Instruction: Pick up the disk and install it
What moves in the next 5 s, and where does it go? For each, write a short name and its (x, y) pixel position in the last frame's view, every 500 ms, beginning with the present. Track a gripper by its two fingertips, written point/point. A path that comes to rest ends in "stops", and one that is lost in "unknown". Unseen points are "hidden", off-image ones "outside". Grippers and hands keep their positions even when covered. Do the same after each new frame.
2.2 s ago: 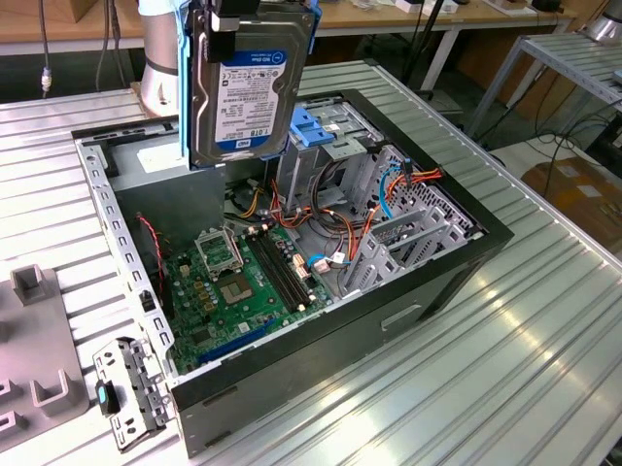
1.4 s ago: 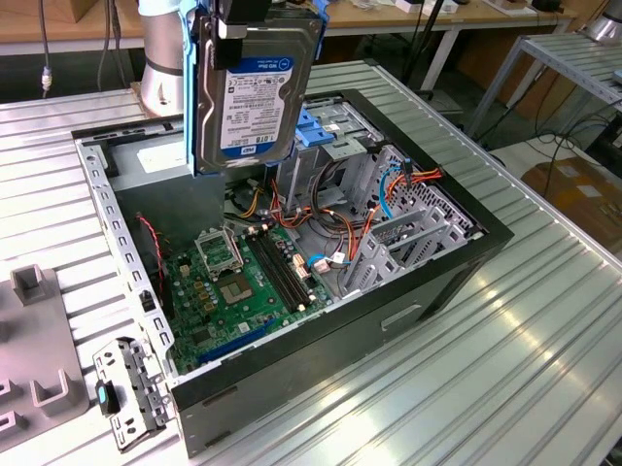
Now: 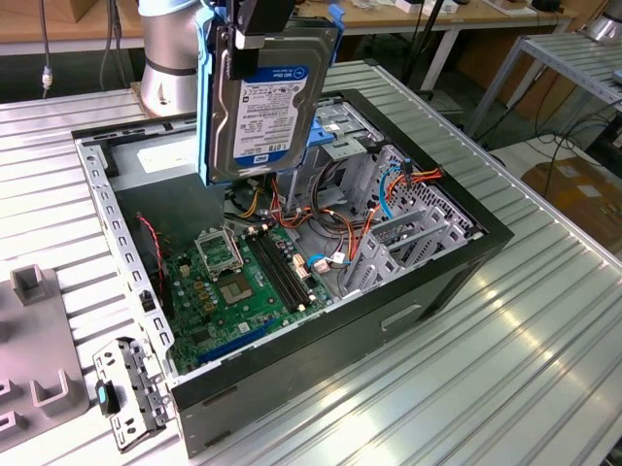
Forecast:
hard disk in blue caddy: (267, 98) (274, 100) (279, 100) (284, 101) (290, 102) (297, 102) (303, 103) (309, 106) (316, 110) (325, 116) (329, 118)
gripper: (229, 57)/(243, 76) (236, 59)/(250, 78) (243, 60)/(258, 79) (250, 61)/(265, 80) (257, 62)/(272, 80) (264, 63)/(279, 81) (272, 64)/(287, 83) (278, 66)/(294, 85) (285, 70)/(301, 89) (292, 75)/(309, 94) (301, 79)/(318, 98)

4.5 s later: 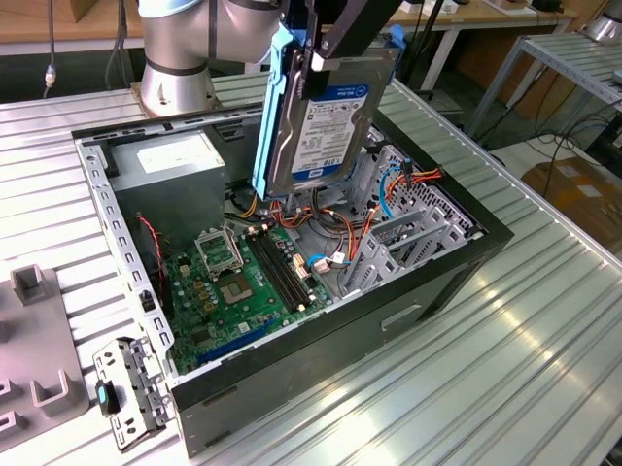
hard disk in blue caddy: (325, 116) (329, 118) (334, 120) (339, 122) (344, 124) (350, 126) (355, 127) (361, 128) (367, 128) (373, 129) (379, 129)
gripper: (292, 75)/(309, 94) (301, 79)/(318, 98) (307, 82)/(324, 101) (313, 85)/(330, 104) (318, 87)/(336, 106) (324, 89)/(342, 108) (330, 89)/(348, 108) (337, 91)/(355, 109) (343, 92)/(362, 110) (349, 93)/(368, 111) (356, 94)/(374, 112)

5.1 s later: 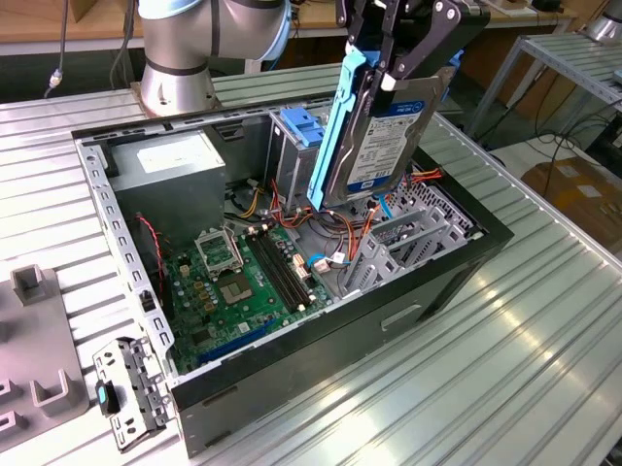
hard disk in blue caddy: (380, 129) (384, 129) (387, 130) (391, 130) (395, 132) (401, 140) (409, 149) (421, 152) (428, 158) (428, 167) (428, 173)
gripper: (357, 93)/(375, 111) (357, 93)/(376, 111) (358, 93)/(376, 111) (362, 93)/(381, 111) (374, 97)/(392, 115) (382, 112)/(401, 130) (393, 118)/(411, 136) (412, 120)/(430, 137) (419, 128)/(437, 144) (420, 138)/(438, 154) (422, 145)/(440, 162)

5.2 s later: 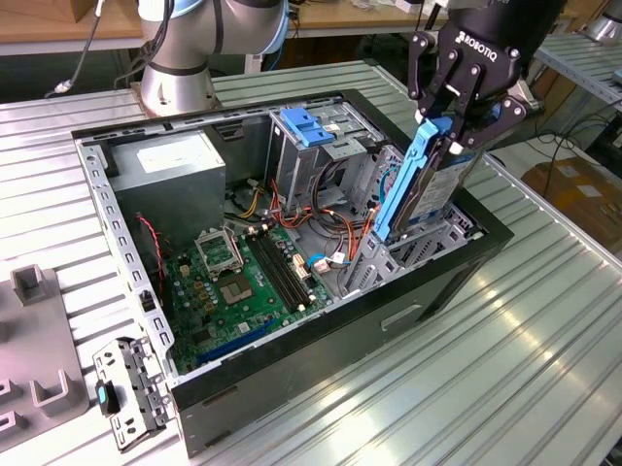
hard disk in blue caddy: (429, 176) (427, 178) (426, 180) (425, 180) (424, 181) (423, 182) (422, 183) (422, 183) (390, 256) stops
gripper: (423, 148)/(441, 164) (422, 151)/(440, 168) (421, 152)/(439, 168) (418, 150)/(436, 166) (417, 152)/(434, 168) (415, 155)/(432, 172) (415, 156)/(432, 172) (415, 157)/(432, 174) (409, 163)/(430, 184) (404, 172)/(425, 193) (406, 187)/(413, 195)

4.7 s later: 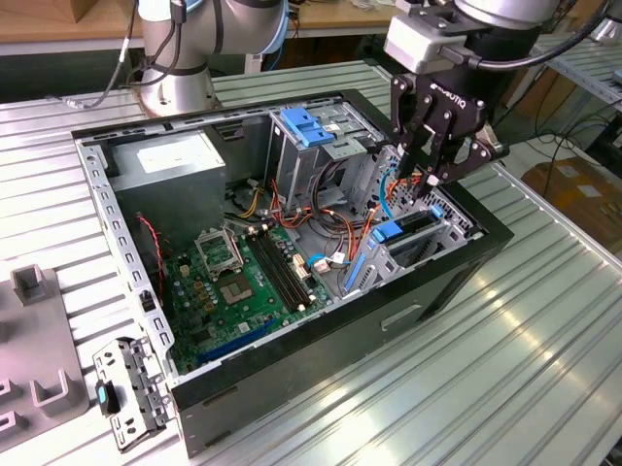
gripper: (403, 176)/(422, 195) (407, 195)/(407, 195) (406, 198)/(406, 198) (406, 198)/(406, 198) (405, 198)/(406, 199) (406, 198)/(406, 199) (419, 193)/(420, 193) (428, 190)/(428, 190) (431, 185)/(432, 186) (433, 180)/(433, 180) (436, 175)/(437, 175)

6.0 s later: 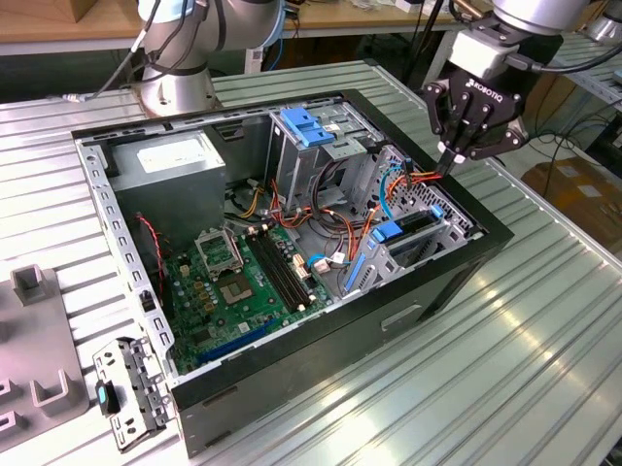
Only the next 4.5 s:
gripper: (444, 170)/(444, 170) (449, 166)/(450, 166) (452, 164)/(452, 165) (452, 164)/(452, 165) (451, 165)/(452, 165) (451, 165)/(452, 165) (451, 165)/(451, 165) (444, 160)/(454, 163) (442, 162)/(456, 165) (438, 166)/(452, 169)

